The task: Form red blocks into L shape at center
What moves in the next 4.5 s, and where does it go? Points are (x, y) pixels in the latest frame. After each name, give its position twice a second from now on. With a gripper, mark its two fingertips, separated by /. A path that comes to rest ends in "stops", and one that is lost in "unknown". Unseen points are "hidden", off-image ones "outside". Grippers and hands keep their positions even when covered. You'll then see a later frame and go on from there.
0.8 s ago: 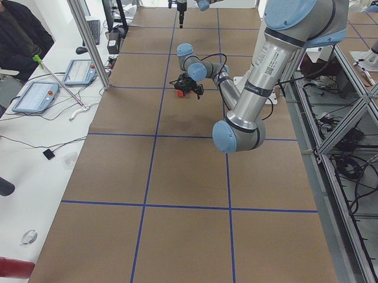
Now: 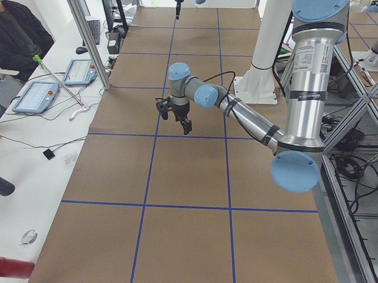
robot's left gripper: (185, 136)/(178, 123) (173, 172)/(173, 154) (168, 197)/(172, 176) (167, 193)/(172, 172) (166, 191)/(171, 170) (162, 185)/(168, 165) stops
robot's right gripper: (178, 20)/(179, 15) (179, 16)/(179, 11) (179, 11)/(179, 6) stops

